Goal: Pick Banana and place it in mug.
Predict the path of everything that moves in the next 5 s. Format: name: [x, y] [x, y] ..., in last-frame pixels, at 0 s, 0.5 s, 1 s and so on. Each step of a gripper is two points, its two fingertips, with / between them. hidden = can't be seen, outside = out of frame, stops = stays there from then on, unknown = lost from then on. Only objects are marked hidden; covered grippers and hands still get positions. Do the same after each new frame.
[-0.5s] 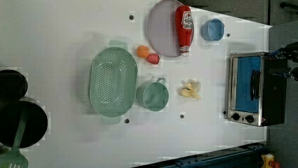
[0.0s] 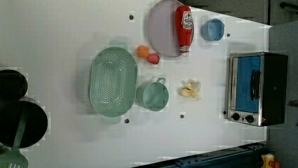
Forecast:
peeled toy banana: [191, 90] [191, 90] [191, 90] [191, 90] [191, 89] [201, 83] [229, 85] [256, 87] [216, 94] [174, 100] [165, 99]
black robot gripper: outside outside outside [194, 80]/[204, 95] [183, 89]/[190, 98] [195, 84]/[200, 91] [222, 87]/[228, 92] [248, 89]/[255, 93] [208, 96]/[215, 102] [166, 103]/[173, 111] [159, 99]/[165, 108]

